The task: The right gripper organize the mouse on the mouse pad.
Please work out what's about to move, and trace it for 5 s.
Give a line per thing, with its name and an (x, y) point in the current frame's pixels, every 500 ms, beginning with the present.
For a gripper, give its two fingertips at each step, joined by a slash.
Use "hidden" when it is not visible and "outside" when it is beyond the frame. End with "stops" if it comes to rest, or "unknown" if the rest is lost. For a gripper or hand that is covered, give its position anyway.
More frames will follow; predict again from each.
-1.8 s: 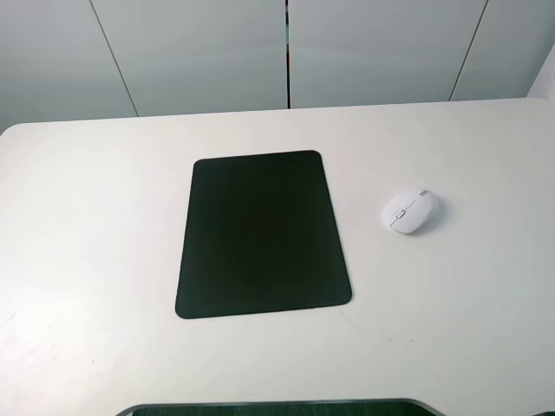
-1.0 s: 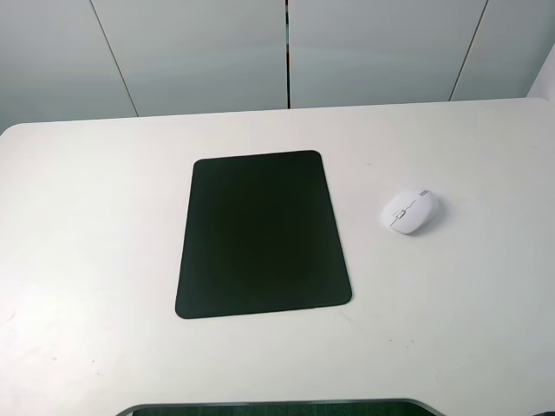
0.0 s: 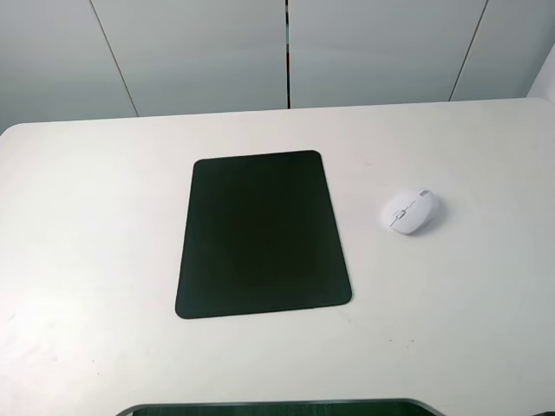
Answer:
white computer mouse: (410, 211) (410, 211) (410, 211) (410, 211) (410, 211) (410, 211) (410, 211) (410, 211) (408, 209) (408, 209) (398, 189)
right gripper: outside outside (451, 173)/(525, 150) (434, 209)/(449, 162) (435, 215)/(409, 162) (432, 216)/(397, 168) (431, 226)/(393, 180) (429, 235)/(388, 192) (422, 230)/(393, 195) (420, 229)/(394, 195) (403, 211)/(393, 174)

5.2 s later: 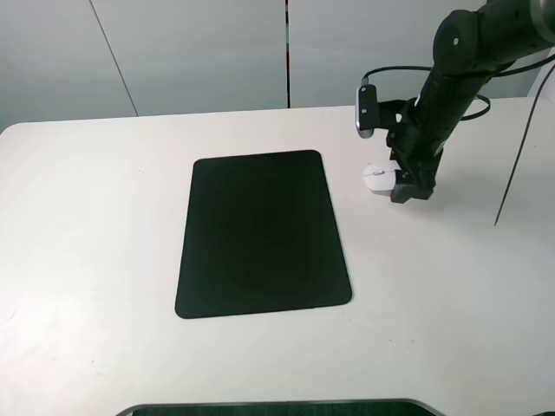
white computer mouse: (393, 178) (338, 159) (293, 168) (252, 185) (241, 203) (241, 212) stops
right gripper: (395, 201)/(392, 163) (325, 177)/(350, 150) (274, 178)/(310, 166) (231, 193)/(272, 186) (222, 211)/(262, 203) (221, 221)/(263, 211) (218, 221)/(269, 209) (228, 208)/(300, 197) (329, 192)/(404, 186) (430, 177)/(508, 175) (520, 156)/(544, 157)

